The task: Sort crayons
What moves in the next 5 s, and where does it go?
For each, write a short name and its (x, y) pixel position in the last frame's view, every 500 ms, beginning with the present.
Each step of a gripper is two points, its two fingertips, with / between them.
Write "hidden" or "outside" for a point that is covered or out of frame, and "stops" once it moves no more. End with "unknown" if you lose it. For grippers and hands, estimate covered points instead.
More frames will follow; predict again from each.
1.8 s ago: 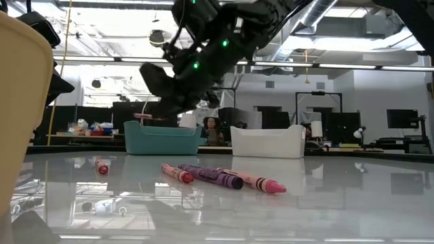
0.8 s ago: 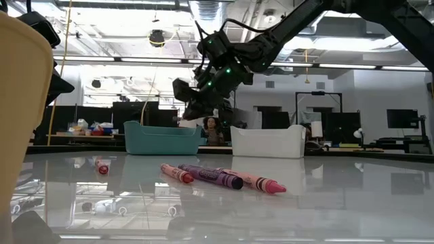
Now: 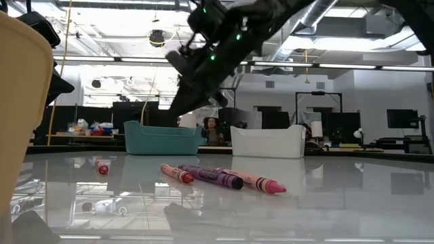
red crayon: (101, 166) (101, 166) (101, 166) (101, 166) (101, 166) (97, 166) (96, 166) (97, 166) (97, 166) (97, 166) (110, 152)
robot's right gripper: (169, 112)/(173, 114) (142, 81)/(149, 84) (117, 102)/(126, 104) (99, 137)/(110, 138) (95, 149)/(105, 149) (106, 166)/(115, 164) (119, 179)/(126, 178) (127, 184)/(127, 184) (123, 183)/(124, 183) (123, 181)/(123, 180) (120, 167)/(121, 167)

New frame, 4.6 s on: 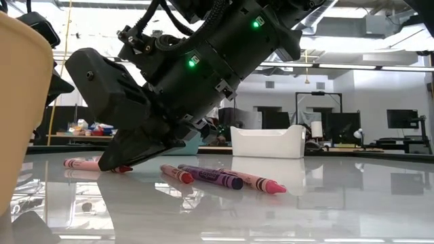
red crayon: (97, 166) (113, 148) (129, 131) (146, 117) (170, 117) (178, 123) hidden hidden hidden hidden hidden
robot's right gripper: (124, 180)/(124, 180) (120, 157)/(121, 157) (127, 117)/(127, 117) (154, 114)/(154, 114) (174, 115)/(174, 115) (181, 121)/(182, 121) (180, 123)/(183, 123) (199, 103)/(201, 103) (250, 90)/(251, 91) (352, 54)/(350, 56) (378, 67)/(378, 71)

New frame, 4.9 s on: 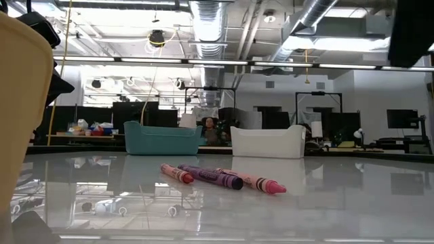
red crayon: (176, 174) (176, 174) (176, 174) (176, 174) (176, 174) (175, 174) (165, 174) (117, 176) (47, 180) (26, 180) (26, 180)
purple crayon: (212, 176) (212, 176) (212, 176) (212, 176) (212, 176) (209, 177) (192, 178) (139, 183) (65, 189) (35, 189) (35, 189)
purple crayon: (206, 173) (206, 173) (206, 173) (206, 173) (206, 173) (205, 173) (189, 174) (146, 176) (89, 178) (75, 179) (105, 178)
pink crayon: (251, 180) (251, 180) (251, 180) (251, 180) (251, 180) (246, 181) (238, 181) (230, 168) (223, 145) (137, 98) (43, 33)
robot's right gripper: (388, 59)/(387, 62) (340, 101)/(344, 107) (288, 132)/(299, 134) (271, 148)/(284, 148) (265, 149)/(278, 149) (249, 183)/(265, 181) (255, 183)/(268, 182) (263, 181)/(263, 181) (256, 159)/(256, 159) (166, 103)/(166, 103) (67, 31)/(68, 31)

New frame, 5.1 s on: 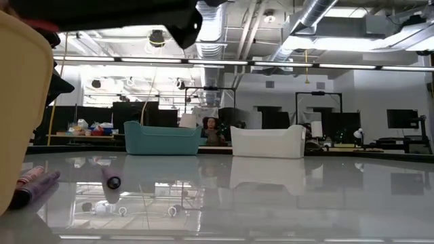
purple crayon: (111, 178) (141, 176) (169, 175) (197, 174) (222, 172) (246, 171) (266, 170) (284, 169) (300, 168) (314, 167) (326, 167)
robot's right gripper: (51, 17)/(51, 17) outside outside (34, 25)/(46, 37) (84, 88)/(88, 91) (70, 103)/(70, 103) (43, 122)/(43, 122) (36, 126)/(36, 126) (40, 133)/(40, 133) (47, 142)/(47, 142) (57, 153)/(57, 153)

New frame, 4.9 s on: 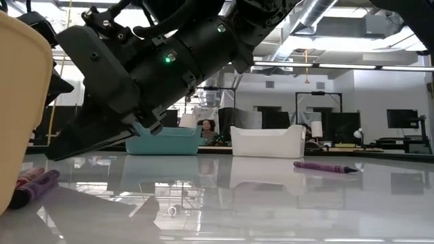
purple crayon: (35, 189) (35, 189) (35, 189) (34, 189) (47, 189) (75, 187) (103, 185) (131, 184) (155, 182) (176, 181) (195, 180)
purple crayon: (324, 167) (336, 167) (347, 166) (356, 166) (360, 165) stops
robot's right gripper: (54, 150)/(54, 150) (76, 167)/(76, 167) (72, 152)/(72, 152) (55, 175)/(55, 175) (72, 199)/(72, 199) (149, 178)/(149, 178) (76, 105)/(76, 105) (41, 138)/(41, 138) (61, 181)/(61, 181) (88, 200)/(88, 200) (166, 190)/(166, 190)

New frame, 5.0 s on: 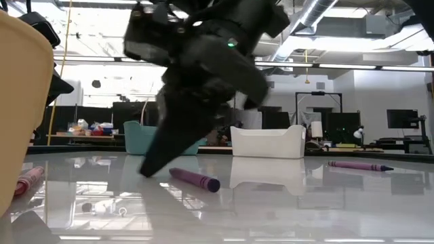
purple crayon: (195, 180) (226, 177) (259, 176) (286, 175) (308, 174) (326, 174) (342, 173) (355, 172) (366, 171) (373, 171) (381, 170)
robot's right gripper: (166, 190)/(166, 190) (163, 154)/(163, 154) (103, 125)/(103, 125) (34, 123)/(34, 123) (8, 106)/(8, 106) (7, 139)/(7, 139) (67, 183)/(67, 183) (136, 176)/(136, 176) (57, 126)/(57, 126) (22, 174)/(22, 174) (66, 208)/(66, 208)

